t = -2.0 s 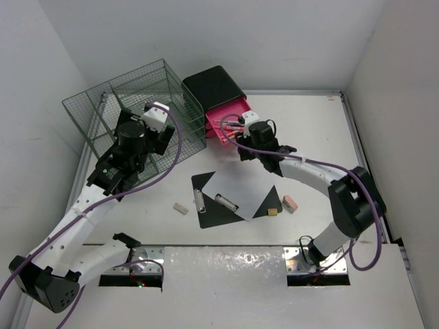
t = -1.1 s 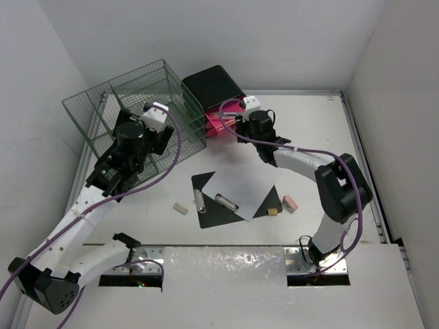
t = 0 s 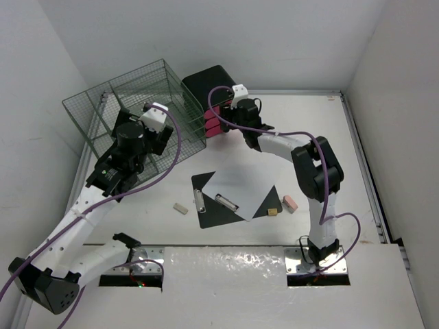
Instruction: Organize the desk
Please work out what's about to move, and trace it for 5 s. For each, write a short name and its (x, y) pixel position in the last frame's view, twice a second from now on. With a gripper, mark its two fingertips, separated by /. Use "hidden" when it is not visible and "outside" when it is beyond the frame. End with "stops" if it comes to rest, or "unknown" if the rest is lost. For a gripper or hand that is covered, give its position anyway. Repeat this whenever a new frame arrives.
middle pink drawer: (224, 117) (224, 117) (224, 117) (227, 122) (229, 127) stops
grey eraser: (180, 208) (180, 208) (180, 208) (180, 208) hidden hidden hidden hidden hidden hidden (228, 139)
robot's left gripper: (128, 120)/(157, 132) (128, 120)/(157, 132) (128, 120)/(157, 132) (140, 124)/(167, 140) (173, 154)/(185, 179) (179, 194)/(179, 216) (181, 199)/(180, 217) (193, 189)/(193, 193) (232, 119)/(234, 121) (226, 113)/(237, 125) (221, 113)/(233, 126)
robot's right gripper: (221, 118)/(235, 114) (222, 118)/(232, 116) (223, 118)/(229, 117) (231, 130)/(236, 129) (234, 147)/(250, 143) (247, 147)/(269, 142) (260, 149)/(282, 145) (272, 149)/(294, 147) (280, 151)/(303, 152) (274, 163)/(296, 160) (256, 199)/(272, 192)

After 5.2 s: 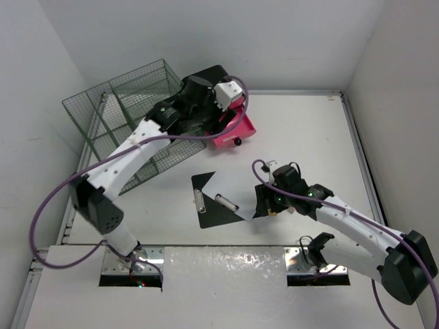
middle pink drawer: (230, 127) (230, 127) (230, 127) (230, 127) (230, 127) (230, 127) (230, 127) (230, 127) (229, 127) (227, 123) (225, 119)
small yellow eraser: (272, 212) (272, 212) hidden hidden hidden hidden (229, 134) (229, 134) (229, 134) (225, 126) hidden
robot's left gripper: (213, 113)/(226, 127) (204, 128)/(216, 142) (201, 126)/(213, 140) (199, 124)/(211, 138) (160, 101)/(178, 112) (142, 108)/(162, 118) (143, 109)/(163, 119) (145, 110)/(164, 120) stops
robot's right gripper: (257, 209)/(273, 203) (267, 216)/(283, 213) (271, 212)/(277, 211) (274, 203)/(277, 202) (238, 136)/(242, 134) (229, 127)/(233, 125) (227, 128)/(240, 122) (239, 147)/(247, 144) (235, 148)/(242, 146) (231, 136)/(238, 134) (224, 121)/(231, 120)

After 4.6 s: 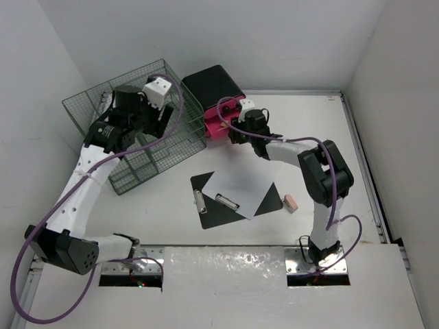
bottom pink drawer: (224, 125) (224, 125) (224, 125) (224, 125) (224, 125) (224, 125) (224, 126) (228, 134) stops
robot's right gripper: (230, 134)/(236, 132) (223, 119)/(231, 117) (223, 118)/(231, 117) (224, 127)/(236, 125) (222, 130)/(231, 129) (223, 128)/(230, 128) (224, 129)/(229, 129) (233, 144)/(239, 144) (243, 141)/(263, 137) (272, 197)/(294, 191) (280, 207)/(296, 202)

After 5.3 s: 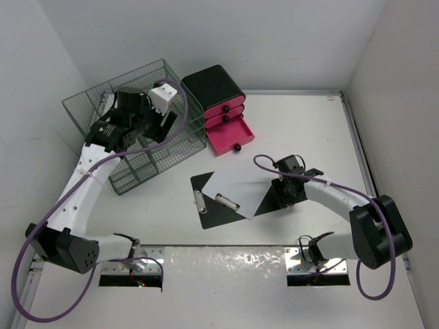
bottom pink drawer: (230, 136) (230, 136) (230, 136) (230, 136) (230, 136) (230, 136) (230, 136) (230, 136) (229, 135) (226, 130) (224, 126)
small pink stapler: hidden (288, 200) (285, 194) hidden hidden hidden (231, 134) (231, 134) (231, 132) hidden hidden
robot's right gripper: (282, 205)/(294, 201) (283, 202)/(293, 200) (282, 198)/(290, 196) (257, 151)/(264, 149) (229, 129)/(235, 127) (230, 136)/(236, 134) (224, 135)/(238, 131) (238, 140)/(246, 138) (237, 152)/(240, 152) (231, 139)/(234, 139) (225, 132)/(227, 132)

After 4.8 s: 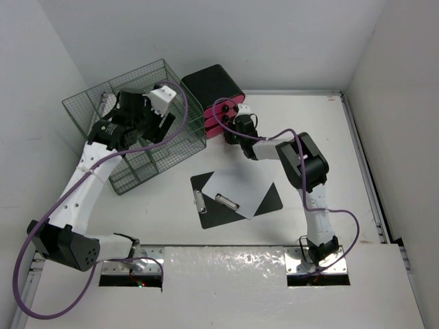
white clipboard: (243, 180) (243, 180) (243, 180) (243, 180) (243, 180) (243, 180) (245, 172) (253, 146) (257, 143) (257, 143) (257, 148)
robot's left gripper: (145, 119)/(163, 132) (145, 120)/(163, 132) (150, 122)/(166, 135) (149, 126)/(166, 139) (149, 126)/(166, 139) (149, 128)/(166, 140) (155, 128)/(171, 141) (197, 125)/(211, 141) (218, 138)/(233, 150) (215, 136)/(233, 139) (222, 147)/(237, 147)
robot's right gripper: (226, 134)/(228, 134) (225, 132)/(227, 132) (229, 139)/(241, 135) (228, 213)/(231, 206) (229, 206)/(231, 201) (227, 199)/(230, 195) (230, 188)/(230, 187) (236, 155)/(237, 154) (239, 145)/(240, 145) (238, 148)/(239, 148) (237, 149)/(237, 149)

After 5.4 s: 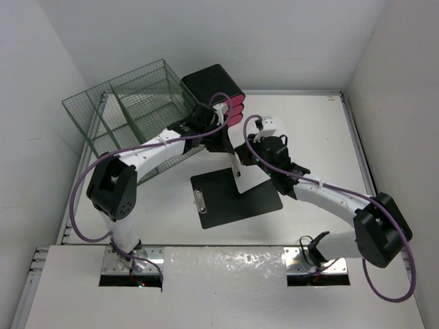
white clipboard: (257, 152) (247, 133) (244, 130) (245, 131) (250, 135) (251, 140) (243, 142) (237, 156) (235, 173) (237, 179) (237, 178)
robot's left gripper: (231, 150)/(232, 150) (222, 127)/(224, 127) (222, 125)/(224, 125) (223, 126)/(224, 126) (216, 124)/(233, 127) (190, 83)/(215, 94) (93, 55)/(132, 62) (53, 77)/(89, 76) (52, 77)/(87, 76) (168, 117)/(181, 138) (201, 135)/(206, 160)
robot's right gripper: (236, 148)/(236, 148) (235, 180)/(246, 163) (239, 181)/(248, 162) (240, 156)/(242, 153) (254, 144)/(255, 143) (258, 155)/(258, 154) (250, 146)/(251, 146) (238, 150)/(239, 149) (226, 153)/(227, 152) (221, 157)/(222, 156) (222, 156)/(222, 156)

